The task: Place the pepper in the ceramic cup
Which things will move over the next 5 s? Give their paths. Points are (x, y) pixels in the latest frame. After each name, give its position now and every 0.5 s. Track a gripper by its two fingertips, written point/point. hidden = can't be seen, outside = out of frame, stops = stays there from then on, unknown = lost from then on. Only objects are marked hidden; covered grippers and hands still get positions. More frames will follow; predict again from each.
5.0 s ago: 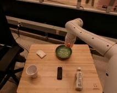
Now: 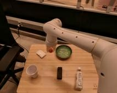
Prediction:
small red pepper: (51, 50) (49, 51) (47, 52) (45, 53) (44, 55) (42, 56) (40, 57) (39, 58) (37, 59) (35, 60) (33, 61)
robot's right gripper: (51, 52)/(50, 52) (50, 53)/(49, 53) (47, 55)/(46, 55) (44, 55)/(43, 56) (43, 57)/(42, 57) (41, 58)/(40, 58) (39, 59)/(38, 60) (37, 61)/(36, 62) (36, 62)/(35, 63) (35, 63)/(34, 63) (34, 63)/(33, 64)

